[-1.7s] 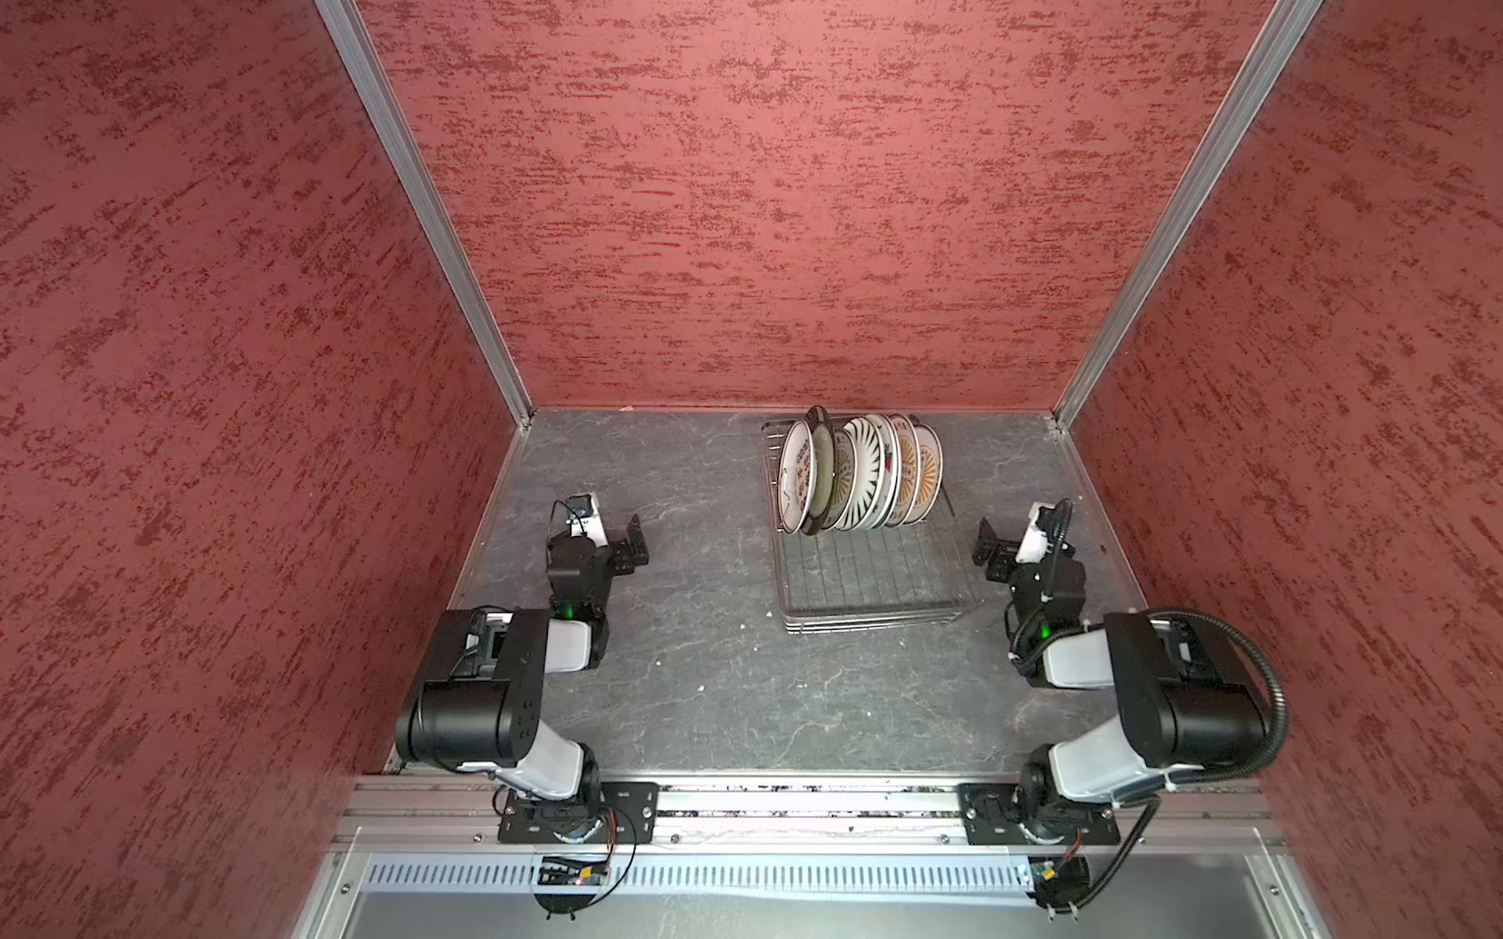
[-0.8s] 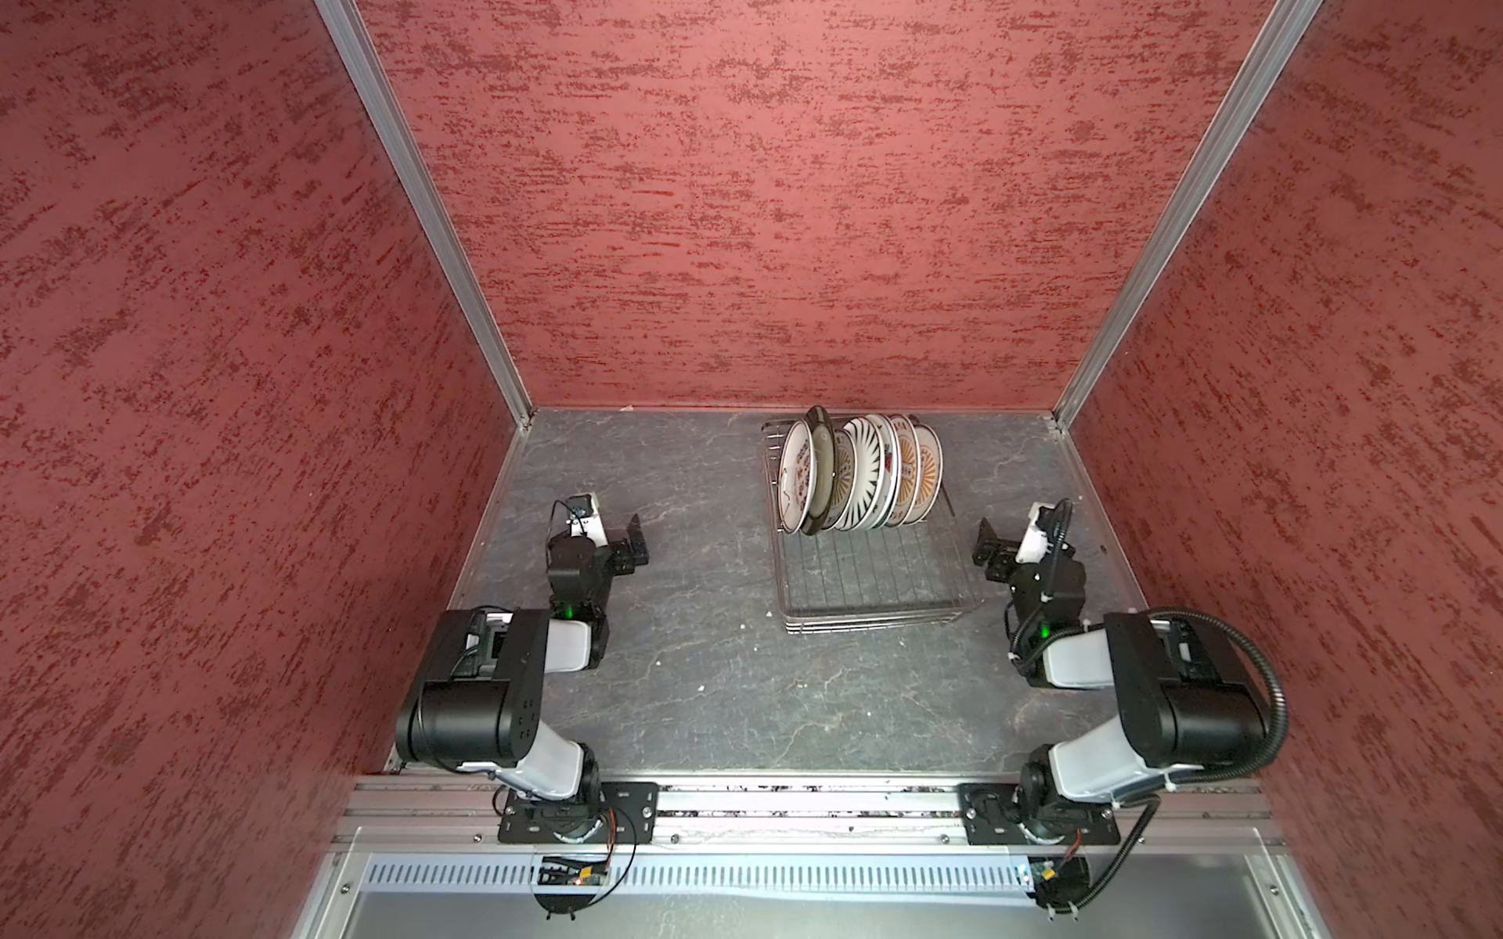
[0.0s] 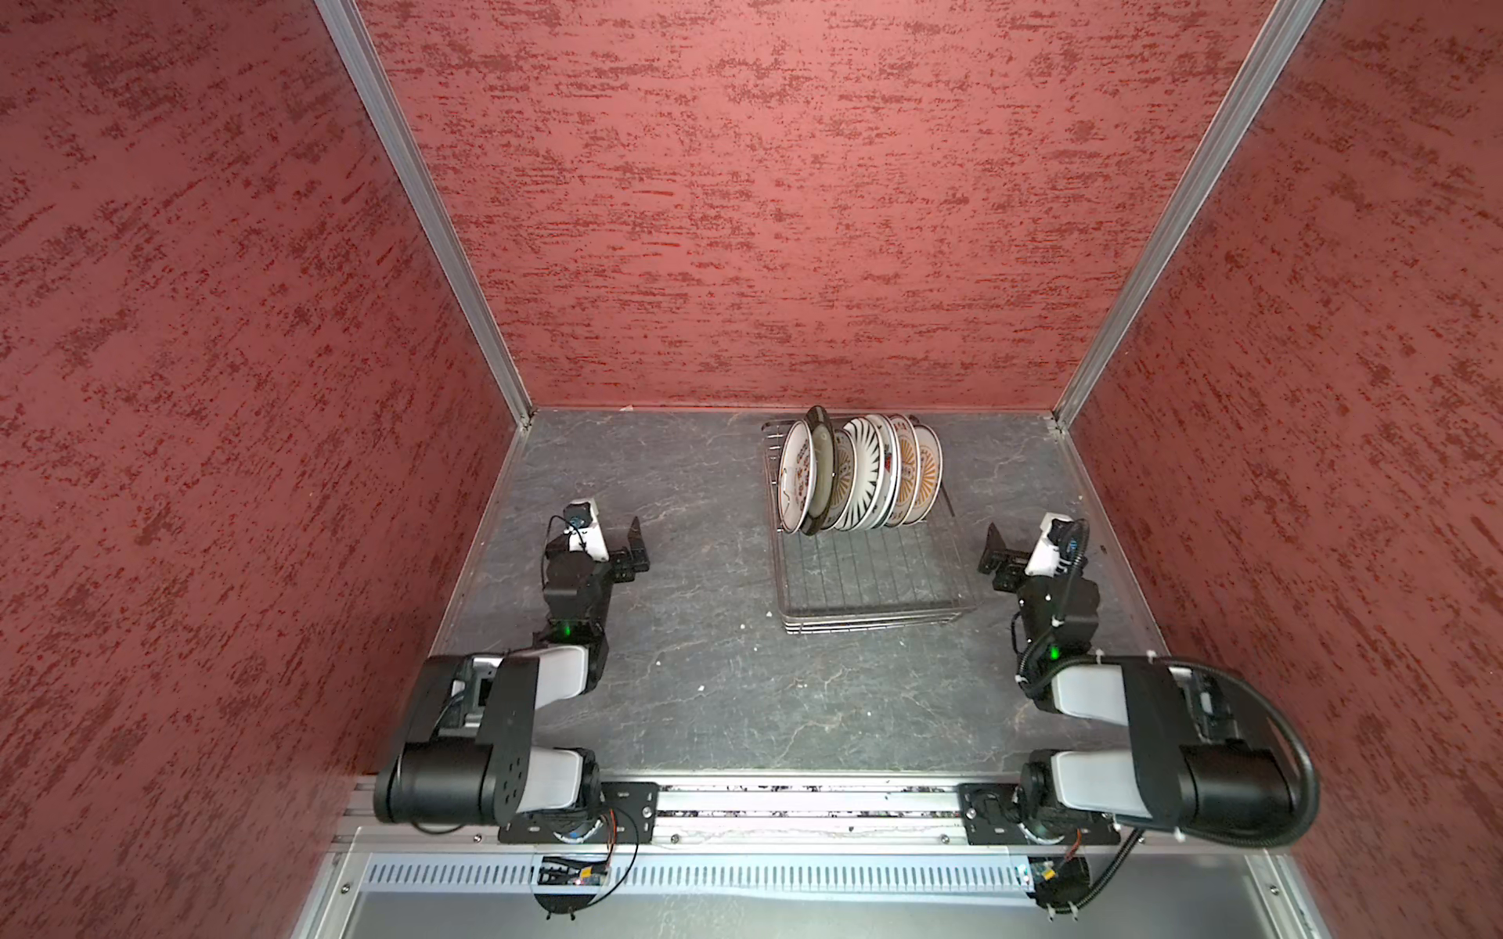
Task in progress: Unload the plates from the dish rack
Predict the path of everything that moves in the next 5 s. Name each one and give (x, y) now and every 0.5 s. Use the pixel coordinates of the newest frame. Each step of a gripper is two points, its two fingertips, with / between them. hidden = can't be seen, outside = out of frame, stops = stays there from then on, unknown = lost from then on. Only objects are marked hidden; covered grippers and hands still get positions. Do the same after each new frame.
dark-rimmed cream plate: (824, 469) (824, 469) (824, 469) (824, 469) (824, 469) (824, 469) (824, 469) (824, 469) (825, 467) (835, 457) (862, 466)
robot's left gripper: (579, 525)/(636, 520) (587, 504)/(636, 493) (629, 505)/(655, 493) (695, 497)/(727, 497) (697, 507)/(734, 500) (707, 511)/(743, 502) stops
robot's right gripper: (991, 525)/(1049, 534) (1030, 493)/(1075, 515) (999, 464)/(1024, 478) (887, 402)/(919, 410) (813, 422)/(842, 424) (820, 432)/(842, 433) (832, 432)/(839, 432) (831, 432)/(835, 431) (831, 430)/(835, 430) (851, 419)/(855, 418) (896, 433)/(900, 433)

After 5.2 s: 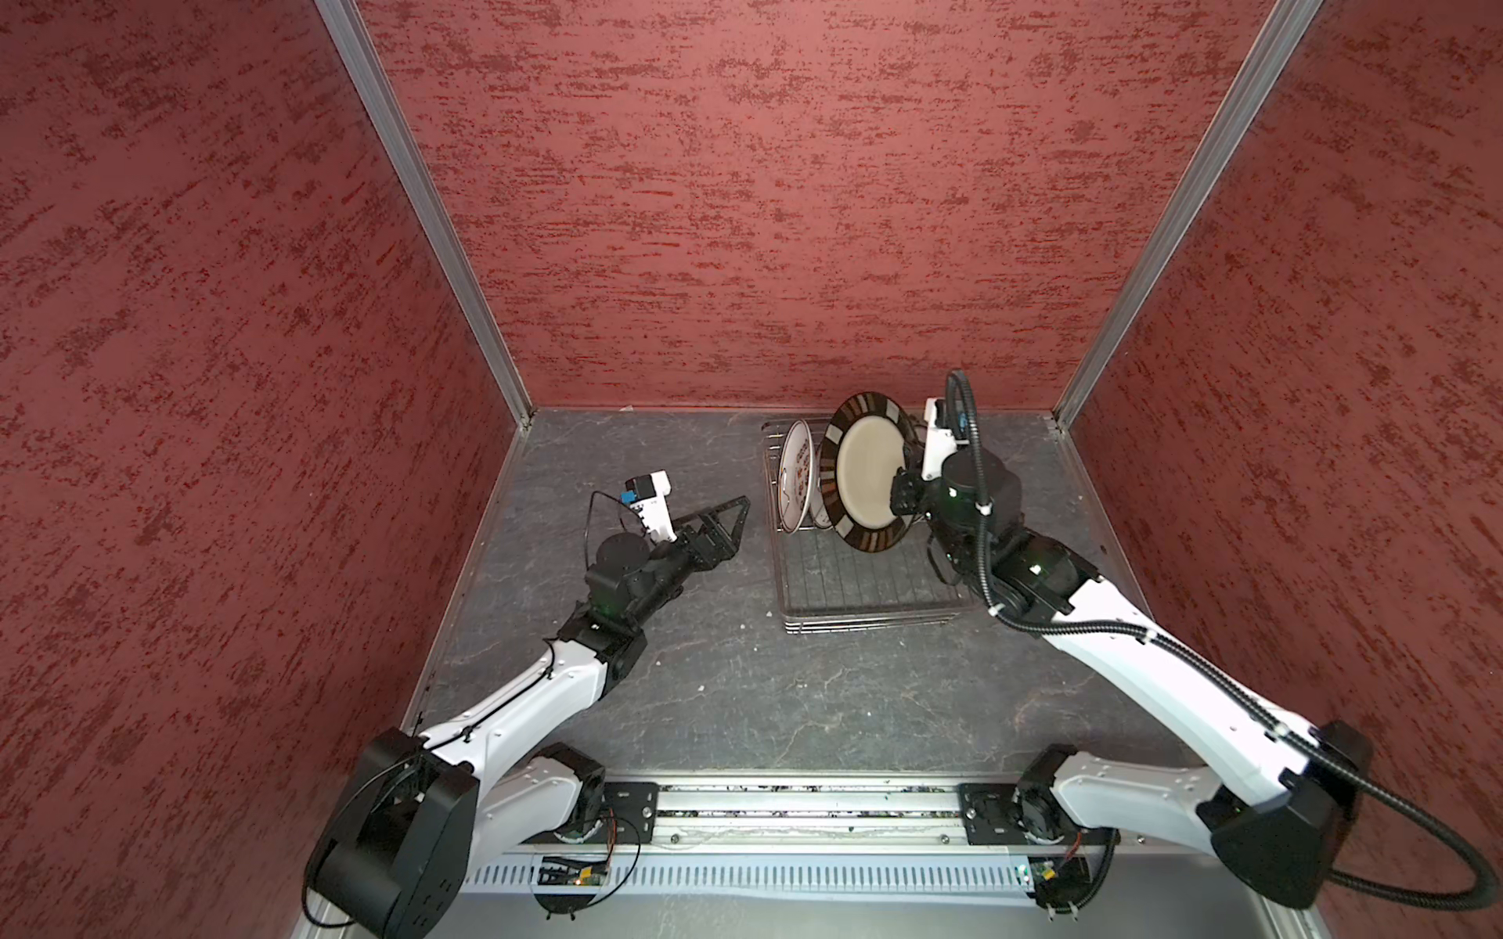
dark-rimmed cream plate: (869, 472) (883, 513) (852, 538) (837, 558) (831, 570) (824, 580) (816, 580) (788, 567) (755, 554) (707, 544) (665, 547)
robot's left gripper: (714, 510)/(747, 501) (711, 530)/(744, 524) (724, 563)/(754, 555) (738, 570)/(758, 550) (778, 580)/(789, 571) (780, 588)/(783, 585) (773, 585)/(776, 582) (751, 582)/(753, 578) (714, 564)/(716, 559) (668, 564)/(668, 559) (625, 578)/(625, 573)
robot's right gripper: (908, 445)/(913, 445) (927, 496)/(930, 496) (910, 536)/(911, 538) (893, 553)/(893, 555) (885, 567)/(886, 569) (879, 573)/(879, 575) (877, 561)/(881, 571) (874, 545)/(886, 561) (863, 552)/(884, 555) (782, 559)/(815, 548) (712, 555)/(755, 537)

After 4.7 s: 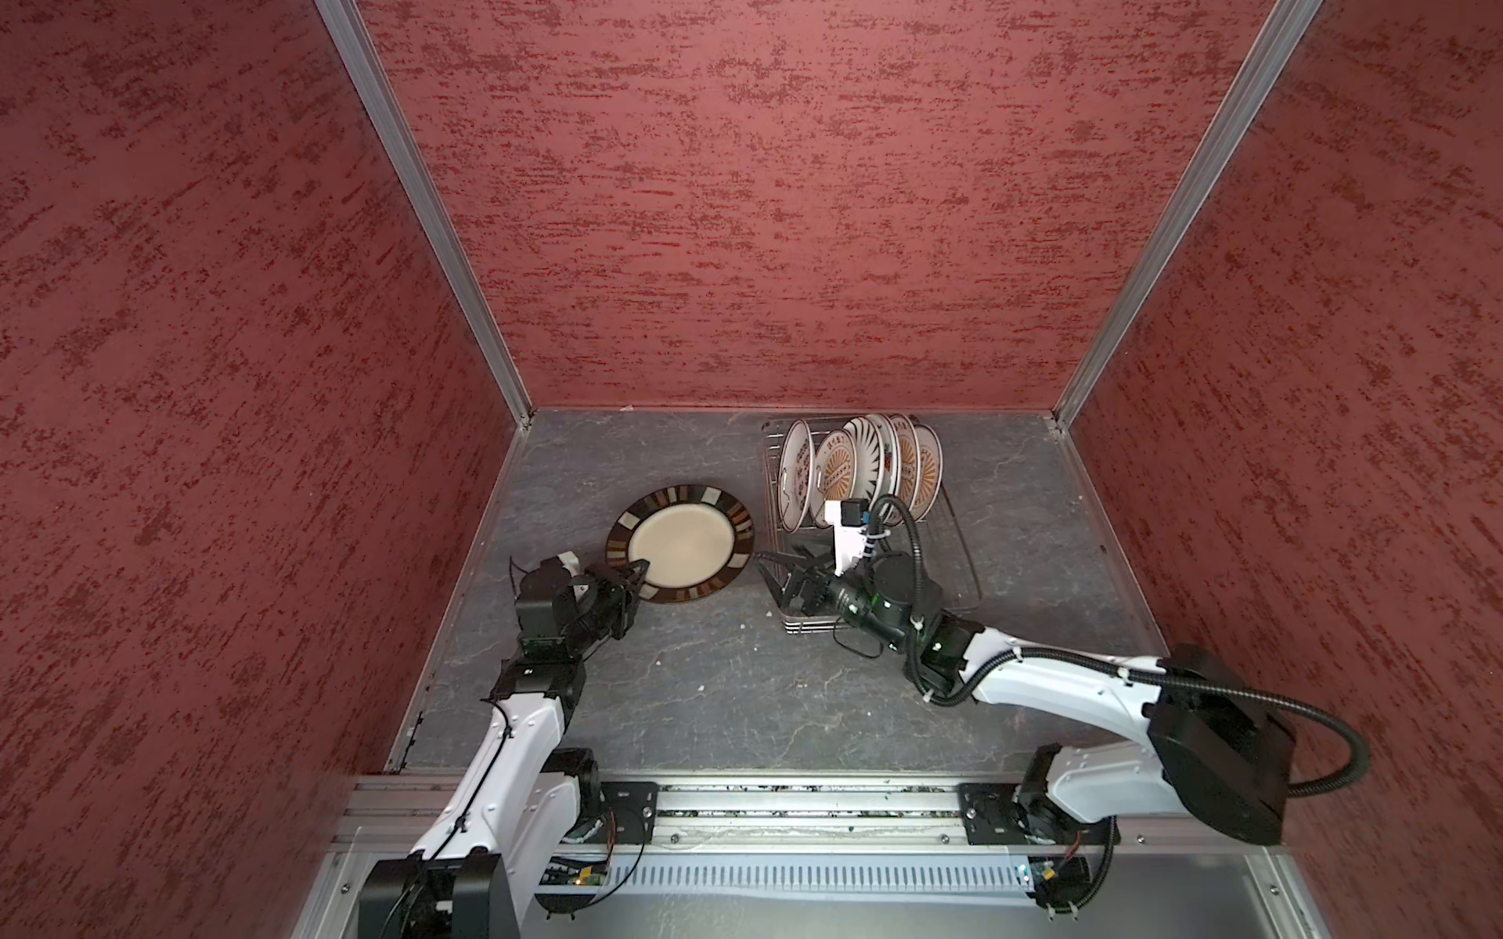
dark-rimmed cream plate: (681, 542) (651, 551) (628, 553) (619, 543) stops
robot's left gripper: (646, 568)/(647, 563) (614, 586)/(615, 581) (600, 578)/(600, 573) (593, 576)/(593, 571) (595, 564)/(596, 549) (596, 565)/(597, 540) (584, 577)/(585, 529) (562, 589)/(565, 538) (590, 576)/(604, 529) (668, 528)/(698, 509) (717, 503)/(756, 505)
robot's right gripper: (753, 555)/(790, 540) (690, 558)/(733, 539) (674, 571)/(717, 550) (664, 571)/(707, 551) (653, 573)/(697, 558) (656, 573)/(701, 559) (656, 579)/(700, 564) (643, 547)/(686, 530) (688, 491)/(727, 473) (759, 454)/(802, 444) (844, 434)/(891, 438)

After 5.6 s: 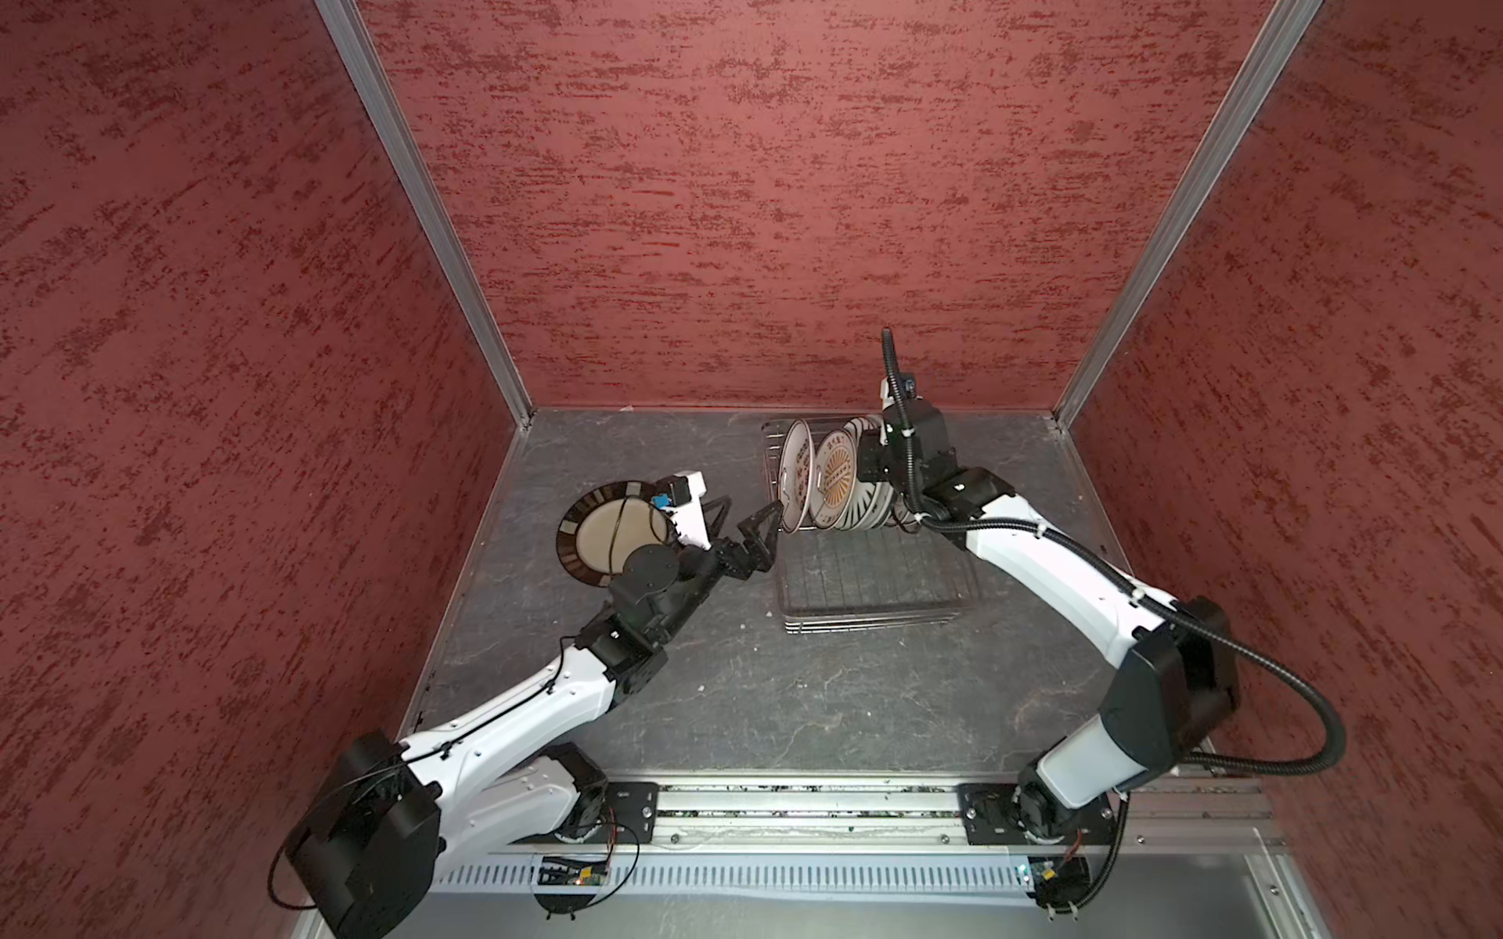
white plate with dark radial stripes: (864, 472) (864, 472) (864, 472) (864, 472) (864, 472) (864, 472) (864, 472) (866, 465) (874, 459) (895, 459) (912, 474)
robot's left gripper: (731, 498)/(780, 504) (721, 493)/(772, 497) (727, 500)/(778, 503) (730, 501)/(781, 505) (729, 495)/(775, 498) (744, 501)/(778, 507) (756, 508)/(796, 517) (750, 509)/(794, 517) (753, 510)/(797, 519) stops
robot's right gripper: (865, 437)/(887, 436) (873, 441)/(887, 440) (878, 445)/(886, 445) (878, 448)/(885, 448) (877, 447)/(883, 447) (875, 447)/(882, 447) (874, 444)/(880, 444) (879, 436)/(885, 436) (897, 426)/(903, 426) (925, 432)/(932, 432) (957, 460)/(964, 460)

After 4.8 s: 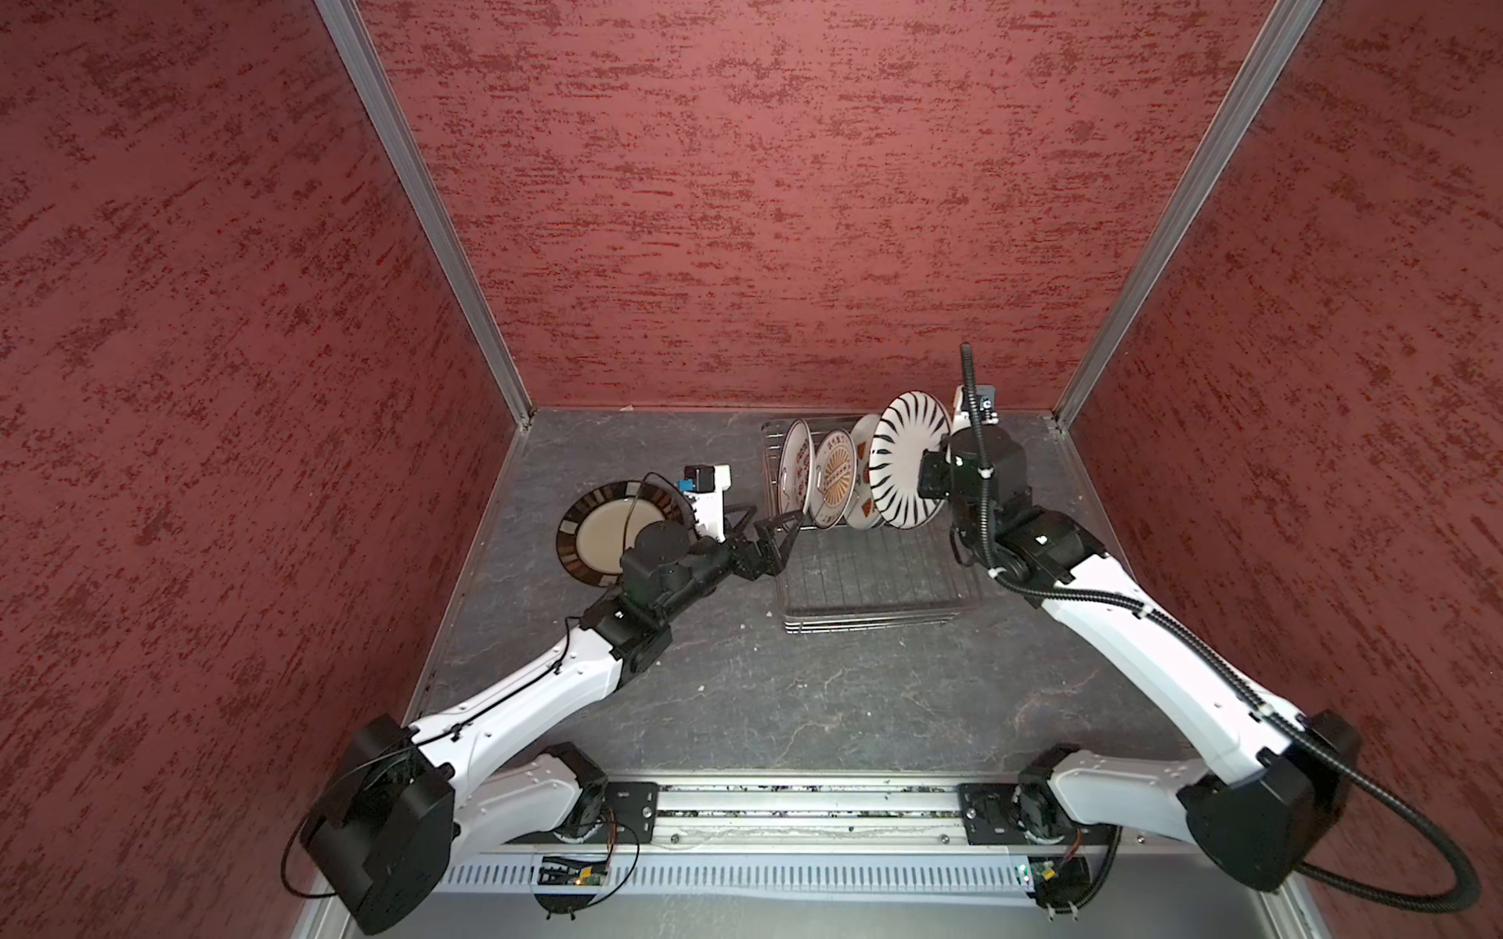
white plate with dark radial stripes: (909, 460) (908, 485) (880, 492) (862, 501) (854, 506) (856, 507) (857, 513) (844, 512) (816, 508) (765, 502) (700, 502)
robot's left gripper: (758, 506)/(802, 516) (757, 509)/(802, 522) (762, 518)/(804, 526) (775, 515)/(802, 515) (797, 510)/(809, 508) (801, 513)/(806, 511) (808, 516)/(812, 515) (792, 510)/(795, 508) (769, 508)/(772, 506) (708, 508)/(711, 506) (653, 521)/(655, 518)
robot's right gripper: (945, 439)/(952, 439) (958, 472)/(964, 473) (935, 477)/(938, 478) (914, 486)/(916, 487) (903, 490)/(905, 491) (900, 487)/(902, 488) (881, 491)/(895, 496) (875, 489)/(889, 488) (866, 491)/(881, 489) (828, 496)/(848, 484) (771, 489)/(800, 472)

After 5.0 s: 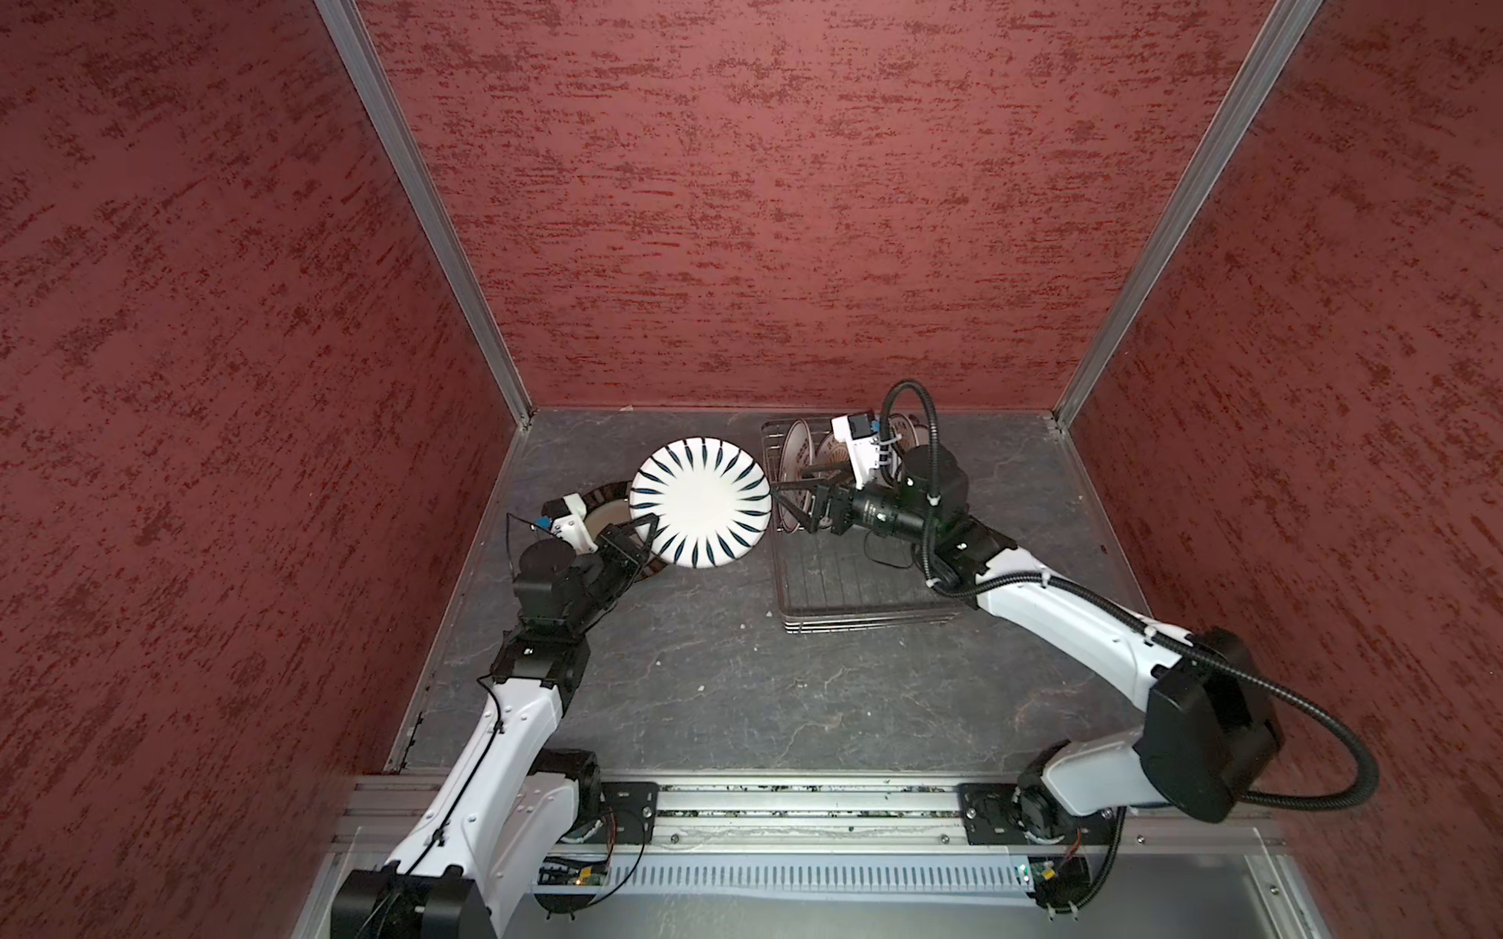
white plate with dark radial stripes: (700, 502) (667, 514) (647, 522) (636, 530) (629, 535) stops
robot's left gripper: (654, 521)/(655, 518) (625, 543)/(626, 538) (610, 549)/(611, 545) (600, 558)/(601, 553) (597, 567)/(598, 562) (594, 571)/(595, 566) (589, 568)/(590, 563) (585, 564)/(588, 549) (584, 568)/(590, 544) (585, 567)/(596, 537) (579, 568)/(596, 528)
robot's right gripper: (771, 489)/(801, 472) (738, 490)/(780, 473) (721, 505)/(760, 486) (692, 509)/(729, 491) (678, 516)/(715, 499) stops

